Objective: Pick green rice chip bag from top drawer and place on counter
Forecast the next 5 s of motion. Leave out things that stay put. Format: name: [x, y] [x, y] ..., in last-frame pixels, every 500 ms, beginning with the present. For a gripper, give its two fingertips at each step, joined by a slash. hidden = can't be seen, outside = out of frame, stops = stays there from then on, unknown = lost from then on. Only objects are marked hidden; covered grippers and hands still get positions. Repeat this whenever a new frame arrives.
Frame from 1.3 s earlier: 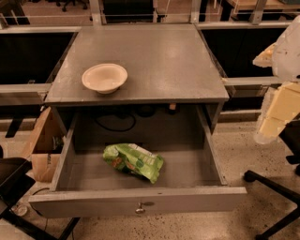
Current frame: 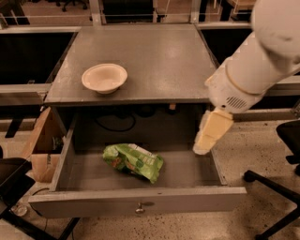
green rice chip bag: [134, 162] [134, 162] [134, 162] [133, 162] [130, 163] [127, 164] [125, 159] [124, 152] [128, 126] [134, 90] [141, 55]
robot gripper: [200, 151]/[199, 140] [163, 150]/[164, 140] [148, 155]/[150, 146] [141, 163]/[143, 153] [129, 167]/[132, 158] [117, 171]/[120, 163] [114, 166]/[118, 159] [116, 157]/[119, 151] [121, 132]/[123, 125] [127, 98]/[129, 91] [134, 63]/[136, 57]

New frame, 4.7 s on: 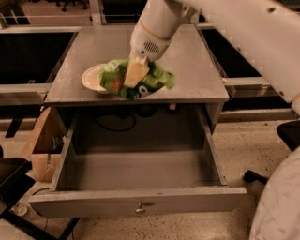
green rice chip bag: [136, 79] [140, 50] [139, 36] [134, 42] [133, 38] [134, 31] [133, 28] [133, 25] [135, 26] [128, 50] [128, 50]
robot gripper: [129, 86]/[131, 80] [133, 58]/[135, 52] [130, 42]/[133, 37] [125, 48]/[128, 43] [124, 43]/[127, 39] [126, 36]/[129, 32] [127, 32]/[129, 28] [127, 30]/[130, 26] [126, 31]/[129, 26] [120, 41]/[124, 32] [123, 35]/[125, 27]

